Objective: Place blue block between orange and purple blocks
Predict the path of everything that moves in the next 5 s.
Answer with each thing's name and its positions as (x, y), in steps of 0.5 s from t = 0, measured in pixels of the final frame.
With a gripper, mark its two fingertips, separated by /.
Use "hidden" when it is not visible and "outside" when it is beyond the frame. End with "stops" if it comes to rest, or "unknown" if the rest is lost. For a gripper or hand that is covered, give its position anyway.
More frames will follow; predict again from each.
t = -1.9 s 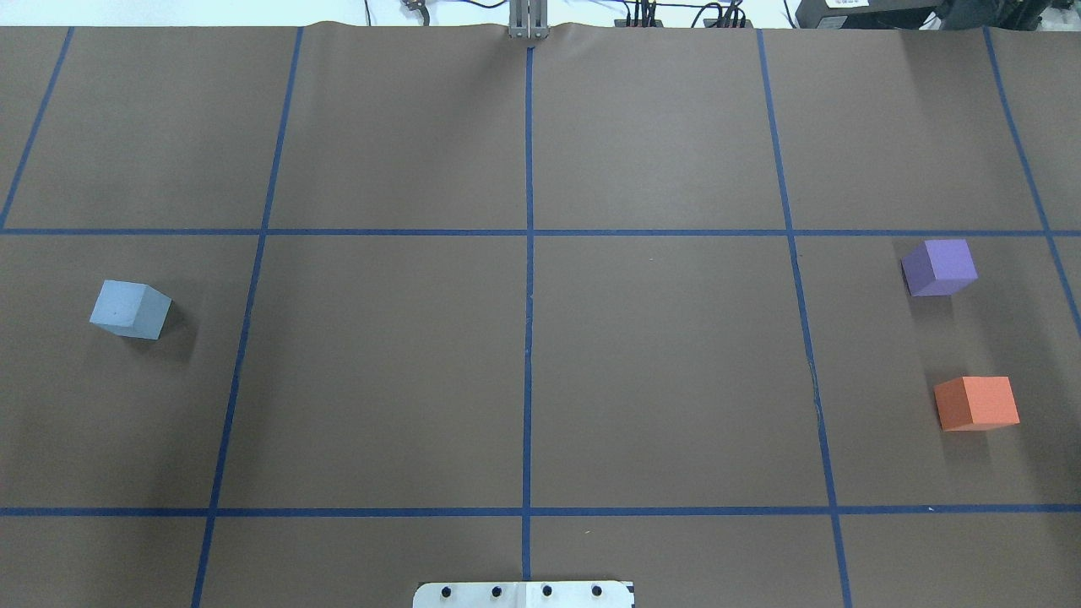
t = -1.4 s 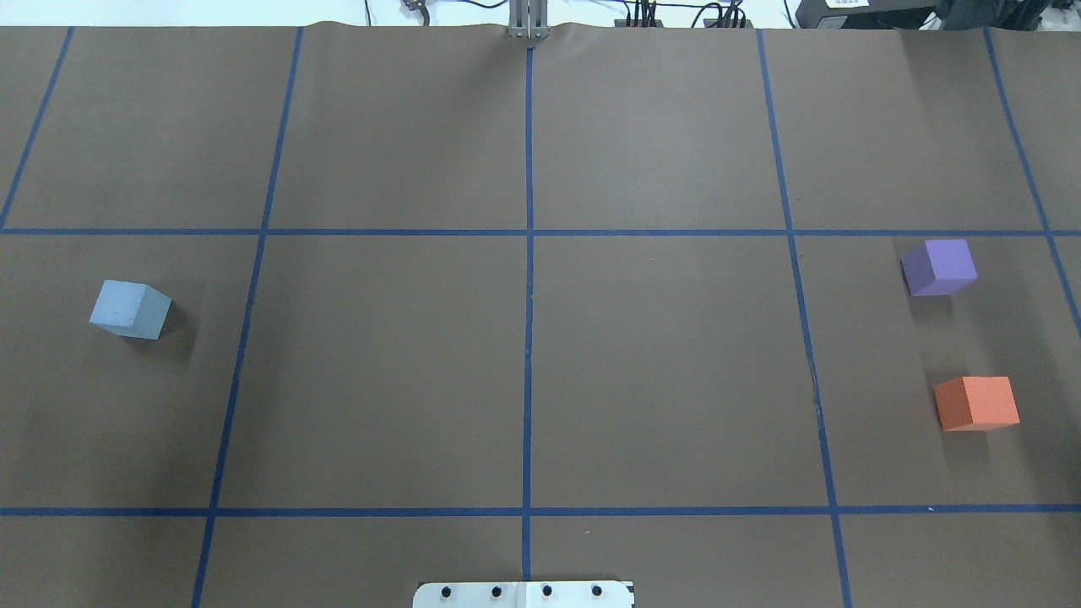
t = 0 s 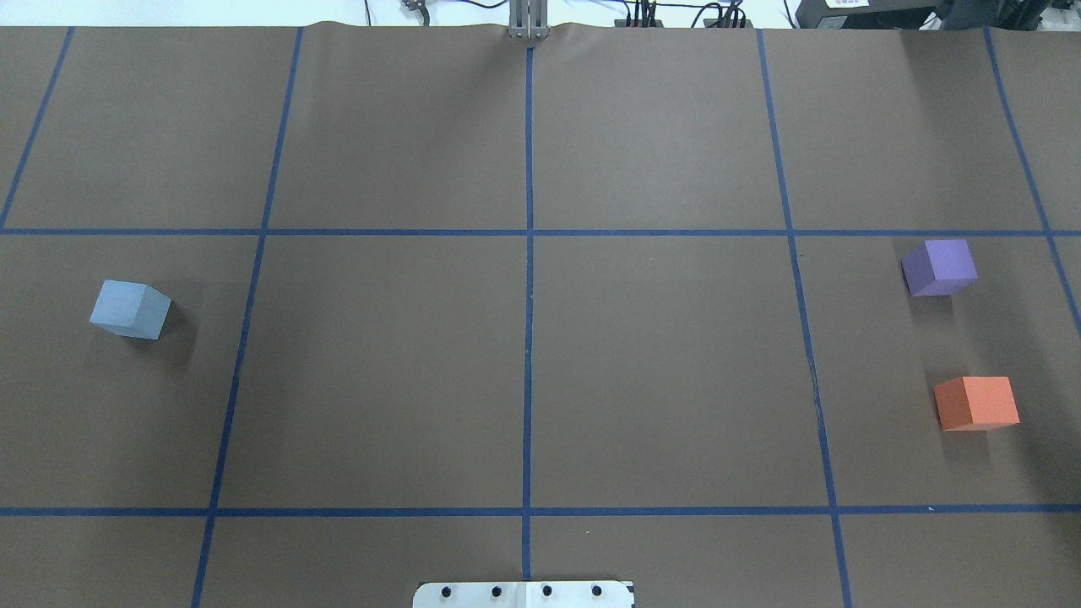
light blue block: (130, 309) (130, 309) (130, 309) (130, 309) (140, 306) (156, 300) (214, 271) (369, 283) (482, 296) (508, 310) (512, 317)
robot's left gripper: outside outside/(12, 204) (52, 239)/(111, 253) (89, 276)/(149, 290) (99, 298)/(158, 313) (122, 305)/(158, 315) (190, 269)/(223, 277) (347, 274)/(381, 278) (477, 292)/(512, 293) (492, 302)/(533, 304) (488, 299)/(552, 299)

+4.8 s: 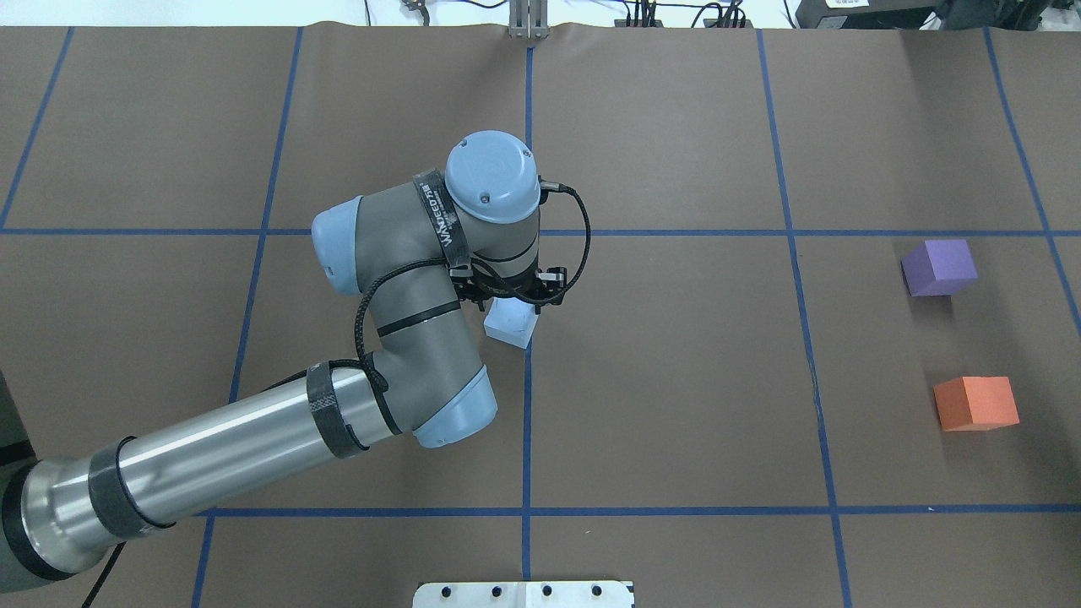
robot's left gripper: (487, 305)/(546, 307) (476, 265)/(543, 267) (351, 177)/(420, 190) (182, 124)/(258, 139) (45, 124)/(117, 150) outside outside stops
robot's right gripper: outside outside (1022, 165)/outside (852, 156)/(917, 170) (681, 197)/(756, 213) (565, 256)/(636, 272) (496, 288)/(560, 306) (481, 299)/(540, 320) (490, 308)/(548, 327) (497, 313)/(540, 324) (538, 283)/(573, 288)

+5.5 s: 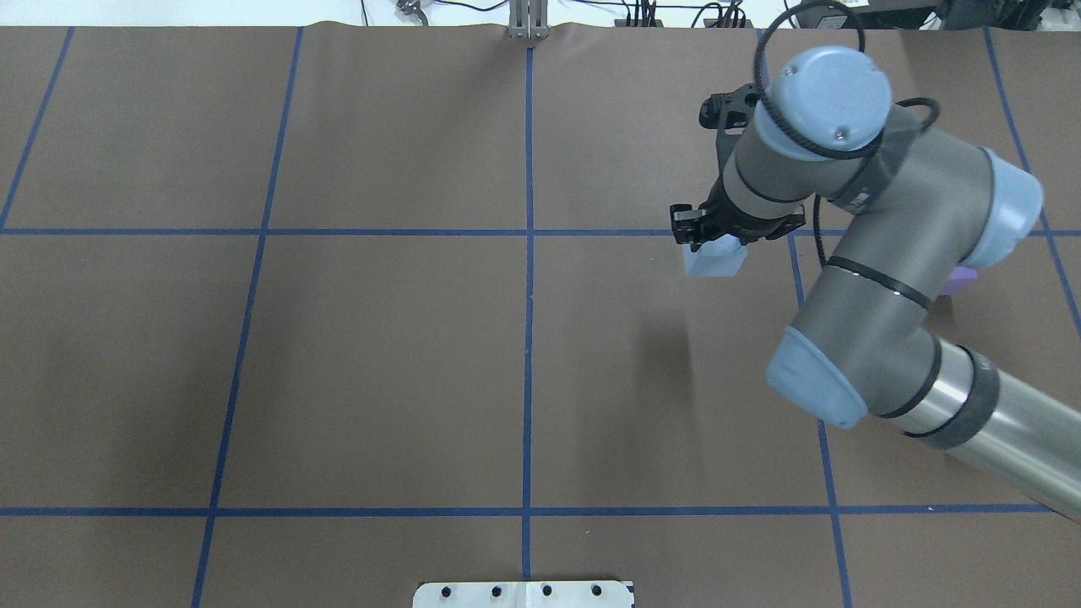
light blue block: (714, 252) (847, 261) (956, 294) (968, 313) (951, 317) (945, 322) (949, 326) stops
robot's right gripper: (692, 246)/(731, 245) (863, 248)/(903, 242) (962, 306)/(998, 300) (969, 318)/(1003, 314) (931, 318)/(965, 316) (937, 323)/(975, 321) (928, 323)/(992, 318) (972, 276)/(1038, 270) outside outside outside

